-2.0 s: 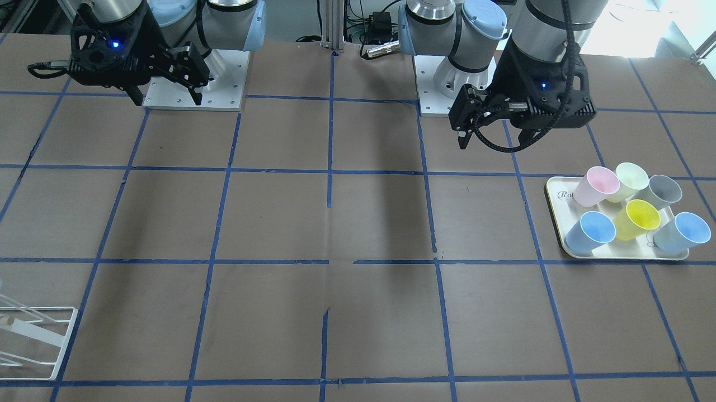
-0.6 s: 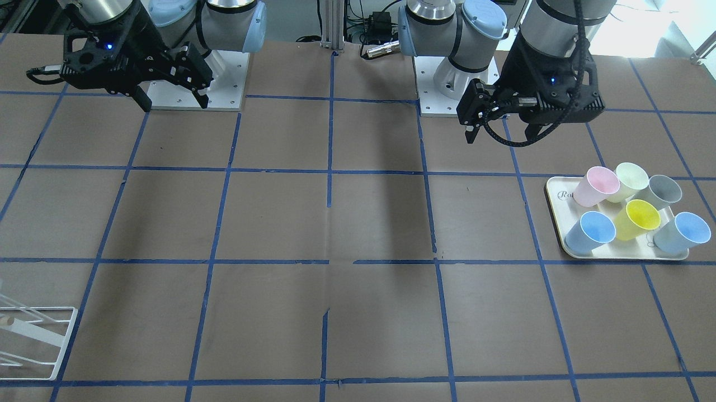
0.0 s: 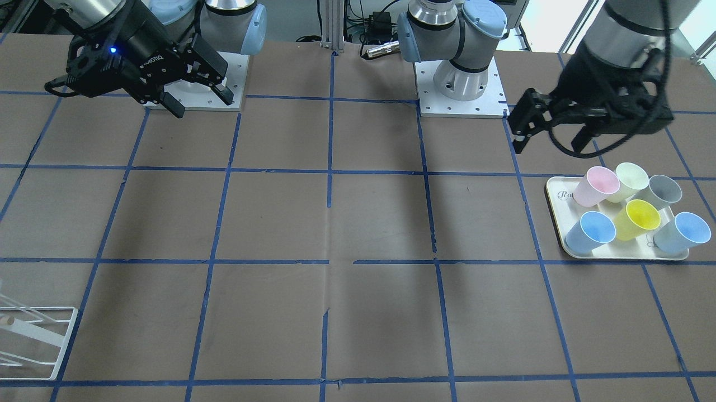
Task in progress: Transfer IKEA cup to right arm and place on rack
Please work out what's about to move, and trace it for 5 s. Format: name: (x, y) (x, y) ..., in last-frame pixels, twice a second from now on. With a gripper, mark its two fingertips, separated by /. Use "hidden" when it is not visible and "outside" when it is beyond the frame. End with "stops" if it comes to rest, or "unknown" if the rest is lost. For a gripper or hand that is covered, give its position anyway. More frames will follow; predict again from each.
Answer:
robot's left gripper: (588, 152)/(536, 153) (676, 161)/(632, 163) outside/(697, 185) outside/(709, 214) outside/(694, 227) (715, 233)/(687, 230) (701, 233)/(692, 232) (703, 225)/(696, 224) (699, 225)/(691, 224) (694, 227)/(683, 225) (688, 223)/(687, 223)
robot's right gripper: (231, 102)/(190, 115) (260, 81)/(235, 111) (282, 68)/(275, 106) (304, 51)/(306, 93) (305, 51)/(308, 97) (303, 62)/(309, 104) (303, 61)/(310, 103) (304, 56)/(310, 100) (311, 53)/(316, 99) stops

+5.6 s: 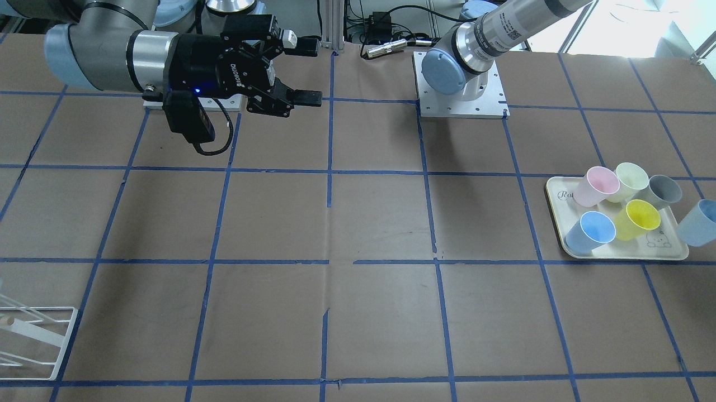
light blue cup: (699, 223) (670, 198) (639, 173) (552, 149) (474, 132) (402, 121) (330, 110) (314, 103) (309, 97) stops
robot's left gripper: outside (710, 197)/(710, 197) (643, 178)/(643, 178) (550, 152)/(550, 151) (440, 150)/(440, 150) (365, 138)/(365, 137) (330, 121)/(330, 120) (324, 112)/(324, 111) (319, 109)/(319, 108) stops
robot's right gripper: (315, 53)/(320, 98) (315, 53)/(320, 98) (308, 56)/(314, 101) (287, 66)/(296, 111) (267, 75)/(279, 119) (266, 74)/(278, 119) (264, 72)/(279, 116) (262, 86)/(279, 125) (265, 88)/(282, 125) (282, 86)/(293, 116) (287, 87)/(296, 110)

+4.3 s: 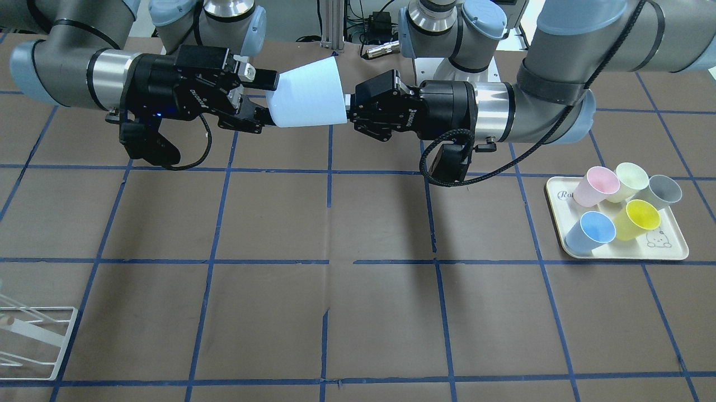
light blue cup: (308, 95) (307, 96) (306, 96) (304, 94) (299, 94) (261, 123) (223, 152) (175, 174) (97, 177) (63, 202) (36, 229)
robot's left gripper: (317, 108)/(317, 107) (317, 108)/(317, 107) (316, 112)/(316, 108) (323, 117)/(322, 99) (346, 125)/(347, 92) (407, 126)/(416, 92) (435, 119)/(446, 83) (449, 140)/(433, 110) (501, 169)/(463, 153) (538, 187)/(484, 183) (504, 180)/(447, 182)
robot's right gripper: (275, 85)/(290, 119) (287, 87)/(296, 111) (286, 87)/(296, 110) (284, 88)/(294, 111) (279, 80)/(291, 104) (252, 91)/(268, 114) (222, 141)/(223, 154) (178, 163)/(158, 165) (111, 165)/(73, 166) (66, 202)/(23, 204) (19, 223)/outside

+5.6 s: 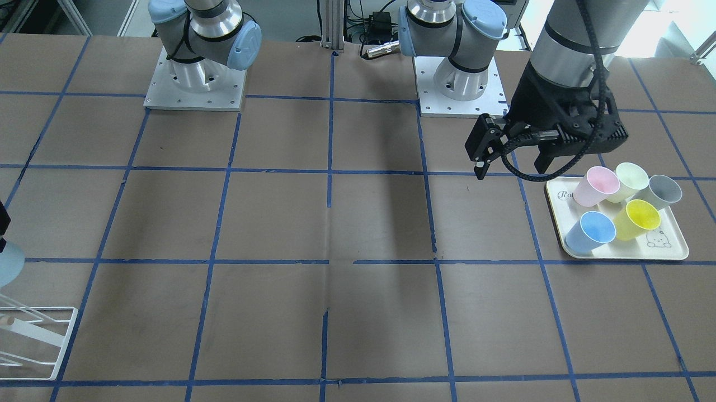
light blue cup: (2, 262) (2, 270) (2, 277) (7, 284) (11, 290) stops
robot's left gripper: (533, 172)/(478, 177) (526, 168)/(472, 172) (524, 168)/(471, 172) (520, 168)/(467, 171) (521, 166)/(467, 169) (523, 165)/(469, 168) (528, 162)/(474, 165) (528, 148)/(476, 153) (529, 146)/(479, 155) (530, 145)/(480, 155) (548, 150)/(492, 154)
robot's right gripper: (2, 247)/outside (3, 258)/outside (1, 265)/outside (8, 271)/outside (15, 281)/outside (20, 285)/outside (26, 283)/outside (13, 269)/outside (30, 196)/outside (117, 138)/(60, 136) (181, 105)/(127, 105)

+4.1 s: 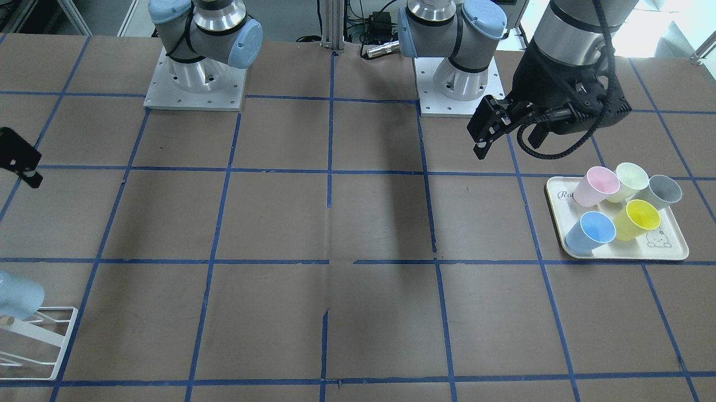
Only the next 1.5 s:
robot's left gripper: (529, 146)/(479, 156) (530, 145)/(480, 155) (548, 150)/(492, 154) (538, 151)/(483, 154)
robot's right gripper: (39, 186)/outside (130, 134)/(73, 132) (184, 101)/(130, 101) (192, 88)/(140, 88)

